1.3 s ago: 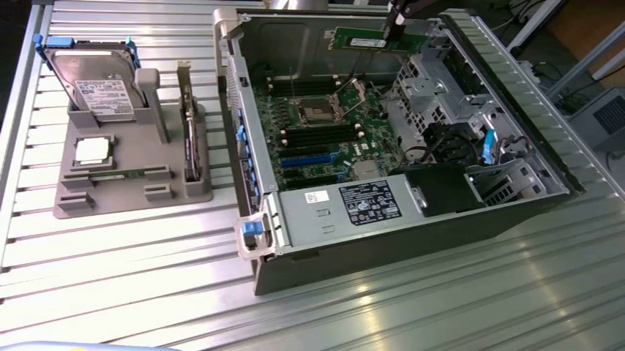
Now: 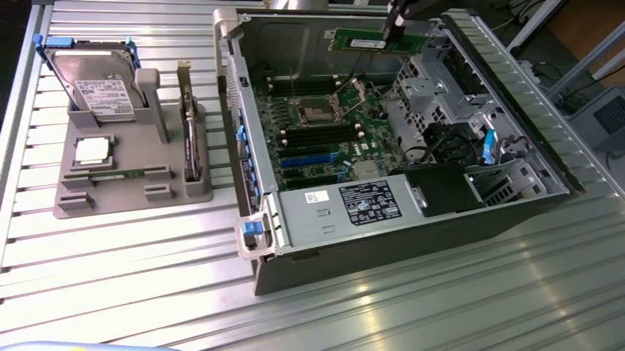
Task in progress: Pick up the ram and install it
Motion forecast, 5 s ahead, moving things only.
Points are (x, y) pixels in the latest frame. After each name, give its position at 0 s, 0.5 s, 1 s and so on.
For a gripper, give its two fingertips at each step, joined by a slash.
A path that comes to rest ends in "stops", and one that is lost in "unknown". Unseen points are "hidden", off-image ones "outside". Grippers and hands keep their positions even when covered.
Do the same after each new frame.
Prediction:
green RAM stick: (378, 42) (377, 44) (376, 46) (375, 48) (374, 50) (373, 52) (372, 54) stops
gripper: (360, 97)/(360, 98) (359, 100)/(359, 101) (359, 102)/(359, 103) (358, 104)/(359, 105) (358, 106)/(358, 107) (357, 110)/(357, 111) stops

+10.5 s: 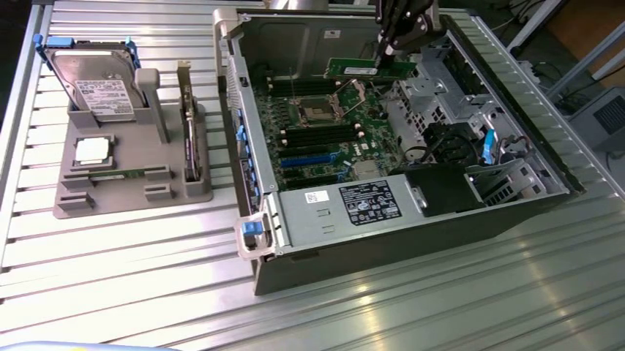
green RAM stick: (370, 69) (370, 70) (370, 71) (369, 72) (368, 74) (367, 77) (367, 79) (366, 80) (365, 82) stops
gripper: (356, 125)/(356, 126) (356, 126)/(356, 127) (356, 127)/(356, 128) (355, 128)/(355, 129) (355, 130)/(355, 131) (355, 132)/(355, 133) (354, 134)/(354, 135) (354, 136)/(354, 137) (353, 138)/(354, 139) stops

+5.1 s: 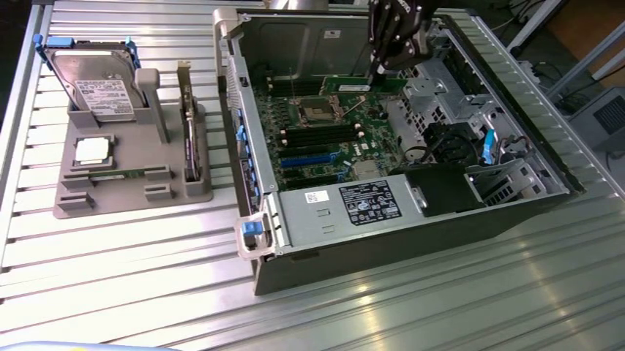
green RAM stick: (363, 86) (362, 88) (362, 90) (361, 92) (359, 93) (358, 95) (358, 96) (357, 98) (356, 99) stops
gripper: (352, 143)/(353, 144) (352, 144)/(352, 145) (352, 146)/(352, 147) (351, 149)/(352, 150) (351, 151)/(351, 152) (350, 153)/(350, 154) (350, 154)/(350, 155) (350, 156)/(350, 157) stops

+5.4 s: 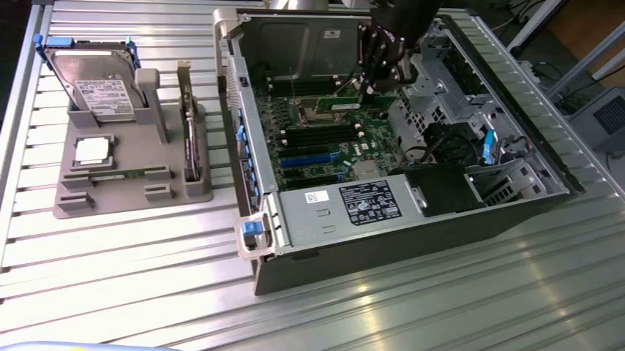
green RAM stick: (353, 104) (353, 107) (352, 109) (351, 111) (350, 113) (349, 116) (348, 118) (347, 120) (346, 120) (344, 118) (340, 119)
gripper: (349, 162)/(349, 163) (348, 165)/(348, 166) (348, 167)/(348, 168) (347, 169)/(348, 170) (347, 172)/(347, 173) (346, 174)/(347, 175) (346, 178)/(346, 179) (345, 180)/(345, 181) (345, 181)/(345, 182) (344, 177)/(344, 178) (341, 178)/(341, 179)

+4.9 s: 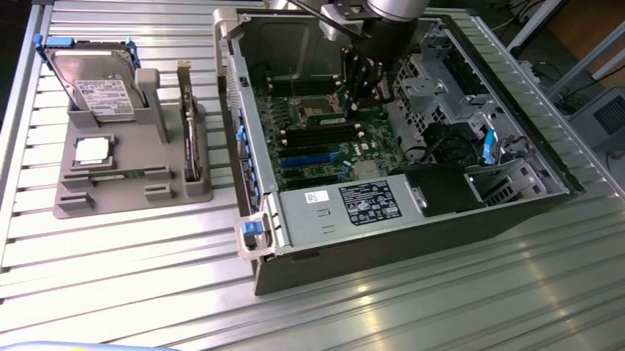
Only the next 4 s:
green RAM stick: (341, 119) (338, 121) (336, 124) (333, 127) (331, 130) stops
gripper: (342, 177)/(342, 178) (338, 180)/(338, 181) (335, 183)/(336, 184) (335, 187)/(335, 188) (333, 190)/(333, 191) (330, 191)/(331, 192) stops

